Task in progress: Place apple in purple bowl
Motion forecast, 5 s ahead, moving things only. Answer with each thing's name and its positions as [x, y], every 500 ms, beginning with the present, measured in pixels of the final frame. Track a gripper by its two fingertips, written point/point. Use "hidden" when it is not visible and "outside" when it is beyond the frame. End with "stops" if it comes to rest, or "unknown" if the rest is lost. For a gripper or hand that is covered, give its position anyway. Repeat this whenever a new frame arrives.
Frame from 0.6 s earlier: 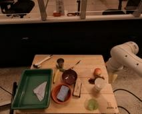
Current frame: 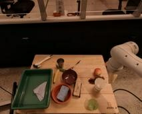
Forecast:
robot's right gripper: [110, 83]/[106, 67] [110, 83]/[106, 67] [110, 83]/[106, 67] [107, 84]/[104, 69] [106, 84]/[102, 69] [106, 84]/[102, 69] [108, 81]/[99, 67] [107, 79]/[96, 67] [107, 77]/[95, 67] [106, 77]/[94, 67] [105, 78]/[94, 68]

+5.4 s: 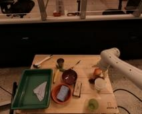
red apple: [97, 72] [95, 72] [92, 72] [90, 72] [87, 72] [85, 71] [82, 71] [80, 71] [77, 71] [77, 71] [76, 71]
robot's right gripper: [104, 77]/[93, 68] [100, 75]/[95, 71] [98, 73]/[97, 72] [99, 72]/[98, 72] [97, 72]/[96, 71] [92, 72]/[91, 72] [86, 72]/[85, 72] [81, 72]/[80, 72] [75, 72]/[74, 72] [72, 73]/[71, 72] [71, 74]/[70, 73]

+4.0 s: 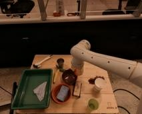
red apple: [77, 71] [77, 71] [76, 71] [76, 72] [75, 72] [75, 72] [74, 72] [74, 72] [73, 72] [73, 73] [71, 72]
robot's right gripper: [75, 72]/[74, 72] [72, 73]/[71, 72] [71, 74]/[70, 73] [71, 73]/[70, 73] [71, 73]/[70, 73] [70, 73]/[70, 73] [70, 74]/[69, 73] [71, 74]/[69, 73] [71, 74]/[69, 73] [72, 74]/[69, 73] [77, 76]/[64, 71]

